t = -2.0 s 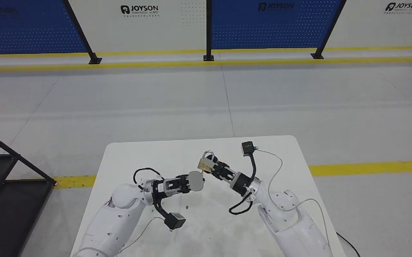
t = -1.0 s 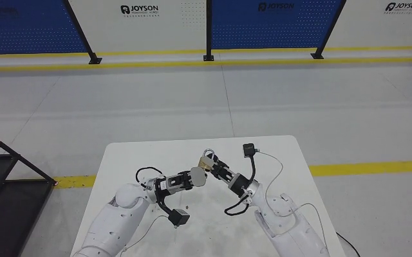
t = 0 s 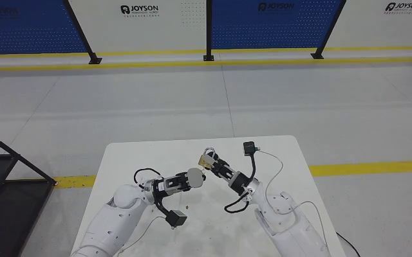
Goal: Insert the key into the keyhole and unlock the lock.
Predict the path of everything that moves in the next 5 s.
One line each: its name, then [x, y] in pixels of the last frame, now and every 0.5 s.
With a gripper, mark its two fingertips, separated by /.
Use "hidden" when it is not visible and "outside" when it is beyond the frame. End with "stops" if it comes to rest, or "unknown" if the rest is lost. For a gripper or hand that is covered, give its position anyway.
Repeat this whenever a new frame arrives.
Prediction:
brass padlock: [207, 159] [207, 159] [207, 159] [208, 158] [214, 152] [211, 152] stops
small silver key: [203, 171] [203, 170] [203, 170] [203, 168] [208, 161] [205, 161] [202, 159] [203, 161] stops
robot's left gripper: [202, 177]/[205, 179] [203, 177]/[203, 177] [204, 176]/[204, 176] [200, 178]/[204, 179] [198, 170]/[203, 172] [200, 169]/[206, 170] [202, 165]/[203, 165] [204, 168]/[205, 168] [204, 173]/[204, 173] [205, 174]/[205, 174] [196, 170]/[209, 174]
robot's right gripper: [200, 154]/[201, 154] [200, 154]/[201, 154] [200, 155]/[200, 155] [200, 154]/[200, 154] [208, 146]/[208, 146] [206, 146]/[206, 146] [204, 146]/[204, 146] [202, 149]/[202, 149] [203, 150]/[203, 149] [205, 149]/[205, 149] [209, 146]/[209, 146]

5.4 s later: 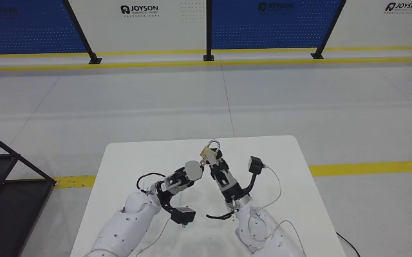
robot's left gripper: [200, 168]/[204, 169] [197, 163]/[202, 164] [196, 161]/[202, 162] [197, 159]/[202, 160] [201, 159]/[201, 159] [198, 158]/[199, 158] [198, 160]/[198, 160] [198, 161]/[199, 161] [202, 164]/[202, 164] [202, 168]/[203, 168] [203, 171]/[204, 171]

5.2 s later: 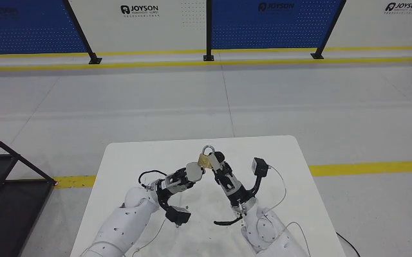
brass padlock: [206, 158] [210, 155] [210, 155] [206, 165] [202, 173] [201, 172] [198, 167] [187, 155] [186, 152] [190, 153] [191, 153]
small silver key: [203, 169] [206, 167] [205, 166] [205, 177] [204, 186] [201, 185] [198, 180] [190, 168] [189, 164] [193, 164] [195, 164]
robot's left gripper: [203, 171]/[203, 171] [192, 167]/[210, 173] [175, 163]/[198, 167] [180, 171]/[192, 171] [192, 175]/[198, 174] [196, 173]/[198, 173] [195, 170]/[195, 170] [185, 159]/[185, 159] [181, 153]/[181, 153] [187, 155]/[187, 155] [187, 155]/[187, 155]
robot's right gripper: [207, 152]/[208, 152] [213, 149]/[213, 149] [212, 149]/[212, 149] [206, 160]/[207, 159] [199, 167]/[200, 166] [197, 166]/[198, 166] [196, 165]/[205, 162] [211, 170]/[223, 158] [200, 176]/[212, 161] [193, 170]/[197, 165] [191, 166]/[194, 163]

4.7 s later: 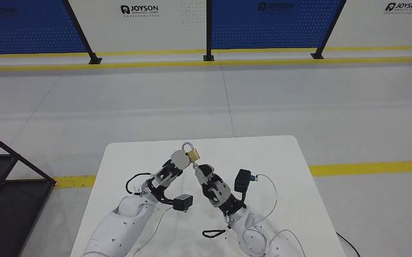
robot's right gripper: [193, 168]/[196, 164] [191, 164]/[192, 163] [192, 162]/[193, 162] [196, 159]/[196, 159] [190, 161]/[191, 161] [189, 162]/[189, 162] [188, 162]/[188, 162] [189, 162]/[189, 162] [189, 161]/[189, 161] [190, 157]/[190, 158] [190, 157]/[190, 157]

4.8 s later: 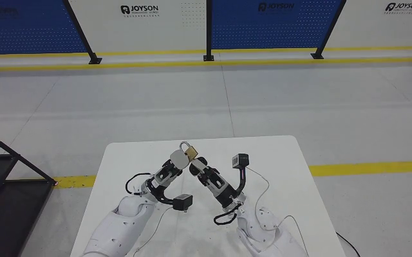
brass padlock: [189, 151] [187, 150] [187, 150] [187, 151] [188, 150] [192, 148] [186, 163] [178, 182] [178, 187] stops
small silver key: [194, 161] [193, 160] [194, 159] [194, 158] [195, 157] [198, 155] [191, 168] [182, 187] [182, 194] [183, 199] [183, 199]
robot's left gripper: [187, 155]/[187, 155] [187, 155]/[187, 155] [187, 155]/[187, 155] [187, 155]/[187, 155] [183, 156]/[191, 155] [172, 160]/[191, 158] [134, 172]/[156, 170] [123, 173]/[147, 172] [123, 173]/[147, 172] [123, 173]/[147, 172] [119, 169]/[149, 171]
robot's right gripper: [190, 157]/[190, 158] [189, 156]/[189, 156] [190, 155]/[190, 156] [192, 153]/[192, 153] [192, 153]/[192, 153] [195, 150]/[194, 151] [187, 162]/[187, 162] [178, 182]/[178, 182] [171, 182]/[183, 199] [188, 174]/[205, 186] [225, 164]/[237, 174]

